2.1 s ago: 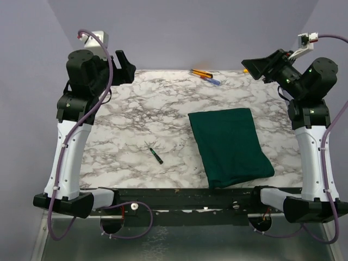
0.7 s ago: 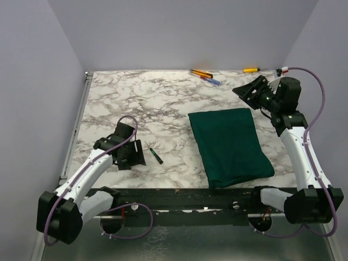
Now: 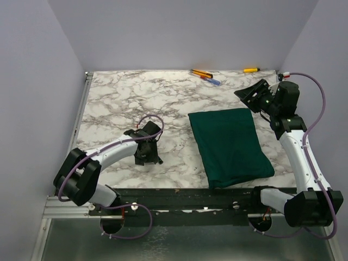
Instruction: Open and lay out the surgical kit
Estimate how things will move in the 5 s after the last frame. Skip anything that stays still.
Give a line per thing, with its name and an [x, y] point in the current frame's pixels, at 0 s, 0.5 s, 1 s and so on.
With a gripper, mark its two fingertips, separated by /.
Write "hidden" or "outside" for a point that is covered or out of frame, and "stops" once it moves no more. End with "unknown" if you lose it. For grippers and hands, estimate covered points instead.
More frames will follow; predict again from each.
small green and black screwdriver: [154, 154] [159, 146] [169, 118] [166, 94] [164, 79] [160, 73] stops
dark green surgical wrap cloth: [230, 147] [230, 147] [230, 147] [230, 147] [230, 147] [230, 147] [230, 147] [230, 147] [228, 145] [218, 133] [197, 113]
robot's left gripper: [145, 164]/[155, 163] [151, 151]/[160, 151] [161, 123]/[171, 122] [155, 96]/[164, 95] [155, 88]/[165, 87] [167, 68]/[179, 70] [193, 99]/[203, 103] [208, 109]/[217, 115] [205, 109]/[213, 117] [181, 103]/[192, 105] [165, 105]/[177, 104]
robot's right gripper: [236, 92]/[242, 98] [238, 92]/[243, 98] [241, 91]/[247, 98] [241, 91]/[248, 97] [244, 86]/[253, 94] [248, 117]/[259, 130] [247, 143]/[258, 157] [248, 146]/[259, 159] [248, 141]/[260, 154] [244, 136]/[255, 148] [231, 119]/[244, 129]

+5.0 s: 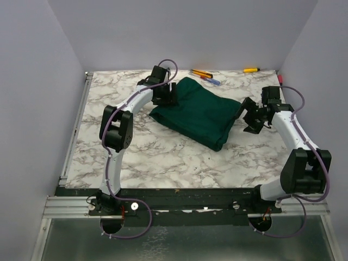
dark green surgical wrap cloth: [197, 113] [197, 113] [199, 110] [201, 108] [201, 108] [201, 108] [201, 108] [201, 108] [201, 108] [201, 108] [198, 106]
robot's left gripper: [165, 105]/[176, 104] [165, 105]/[176, 104] [163, 105]/[175, 103] [154, 96]/[167, 94] [146, 86]/[160, 85] [150, 88]/[164, 86] [172, 89]/[183, 86] [198, 91]/[208, 89] [200, 96]/[208, 91] [206, 94]/[206, 94] [184, 91]/[184, 91]
robot's right gripper: [231, 119]/[244, 129] [229, 119]/[235, 123] [233, 109]/[234, 110] [233, 99]/[245, 103] [234, 122]/[240, 129] [234, 120]/[235, 124] [233, 112]/[233, 112] [208, 102]/[208, 102] [195, 110]/[195, 110] [195, 108]/[196, 108] [212, 94]/[221, 96]

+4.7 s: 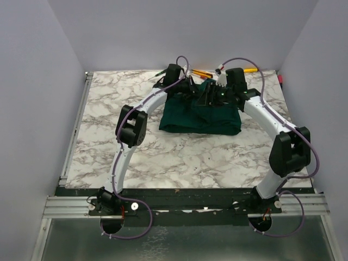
dark green surgical wrap cloth: [201, 108] [196, 105] [171, 108] [170, 108] [168, 109] [160, 109] [149, 109] stops
robot's left gripper: [203, 95]/[203, 95] [166, 83]/[166, 83] [104, 86]/[104, 86] [87, 89]/[99, 87] [114, 107]/[123, 104] [106, 108]/[114, 104] [91, 110]/[100, 106] [94, 105]/[104, 100] [100, 115]/[109, 110] stops
robot's right gripper: [197, 103]/[204, 105] [216, 96]/[226, 99] [226, 95]/[238, 100] [229, 98]/[244, 104] [223, 104]/[237, 109] [217, 107]/[228, 110] [207, 105]/[219, 109] [180, 86]/[195, 87] [157, 102]/[170, 101] [152, 100]/[163, 98] [153, 106]/[157, 106]

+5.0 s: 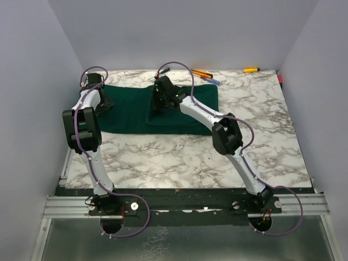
dark green surgical wrap cloth: [148, 109] [148, 109] [155, 110] [173, 111] [182, 111] [183, 112] [183, 113] [185, 115] [186, 115] [186, 113] [186, 111]
robot's right gripper: [153, 106]/[158, 106] [165, 104]/[165, 104] [231, 94]/[231, 94] [278, 102]/[293, 102] [260, 98]/[271, 100] [260, 116]/[264, 117] [268, 124]/[268, 124] [264, 136]/[272, 146] [264, 120]/[270, 127] [255, 122]/[262, 127] [261, 102]/[271, 106]

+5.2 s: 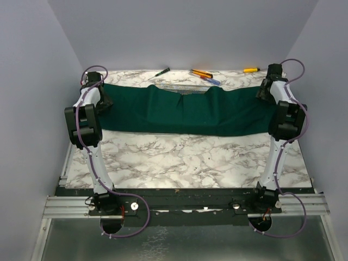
robot's left gripper: [100, 114]/[108, 108] [102, 109]/[110, 104] [108, 103]/[116, 98] [105, 101]/[112, 95] [104, 97]/[109, 90] [116, 87]/[125, 82] [143, 100]/[153, 98] [147, 103]/[152, 101] [145, 98]/[154, 95] [136, 87]/[146, 83] [114, 103]/[122, 97]
robot's right gripper: [262, 100]/[272, 104] [255, 100]/[268, 103] [251, 100]/[263, 101] [255, 95]/[266, 97] [255, 94]/[265, 98] [230, 89]/[243, 93] [215, 106]/[220, 107] [215, 103]/[216, 103] [211, 97]/[221, 99] [224, 73]/[233, 77] [221, 86]/[230, 89]

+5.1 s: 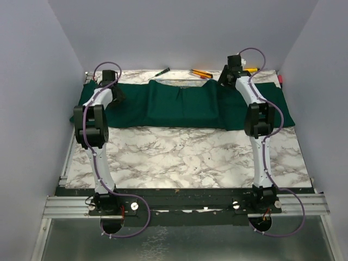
dark green surgical wrap cloth: [183, 105] [183, 106] [183, 106] [183, 106] [183, 107] [183, 111] [183, 113] [183, 114] [184, 114] [184, 115] [185, 116]
robot's left gripper: [113, 106]/[121, 101] [110, 109]/[117, 103] [110, 109]/[117, 103] [110, 108]/[117, 103] [110, 108]/[118, 103] [106, 96]/[116, 89] [106, 97]/[116, 90] [109, 97]/[118, 90] [112, 96]/[121, 89] [115, 93]/[124, 86] [121, 93]/[130, 86]
robot's right gripper: [221, 83]/[229, 87] [219, 85]/[225, 88] [223, 91]/[223, 91] [228, 85]/[228, 85] [236, 105]/[236, 105] [243, 146]/[244, 146] [244, 117]/[255, 122] [247, 116]/[253, 118] [254, 118]/[254, 118] [268, 135]/[268, 135] [270, 151]/[270, 151]

